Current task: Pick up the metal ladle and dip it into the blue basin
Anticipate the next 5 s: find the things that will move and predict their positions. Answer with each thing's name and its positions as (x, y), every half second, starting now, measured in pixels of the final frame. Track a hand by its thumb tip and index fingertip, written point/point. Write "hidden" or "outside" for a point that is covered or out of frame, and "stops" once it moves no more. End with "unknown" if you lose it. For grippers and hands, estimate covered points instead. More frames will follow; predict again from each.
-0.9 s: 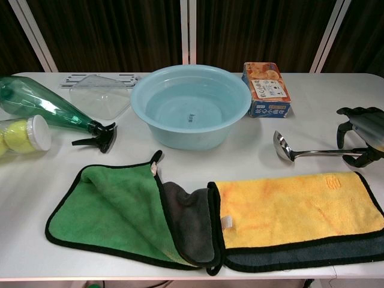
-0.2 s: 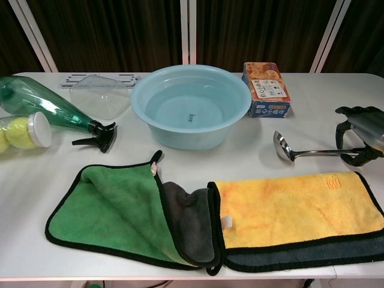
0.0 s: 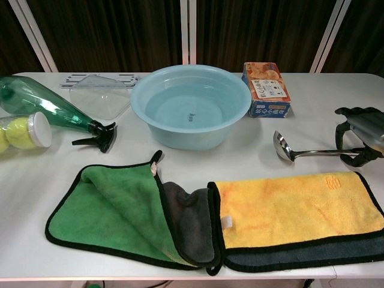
metal ladle: (314, 151) (315, 151) (311, 144) (312, 134) (314, 111) (300, 69) (250, 46) (224, 67) (212, 94) (207, 107) (204, 104)
five-fingered robot hand: (341, 156)/(340, 148) (341, 156)/(340, 149) (341, 146)/(341, 140) (349, 133)/(349, 126) (357, 114)/(356, 108) (348, 75)/(348, 68) (292, 43)/(291, 35) (257, 57)/(257, 48) (241, 80)/(240, 71) (236, 96)/(236, 88) (235, 96)/(236, 88)

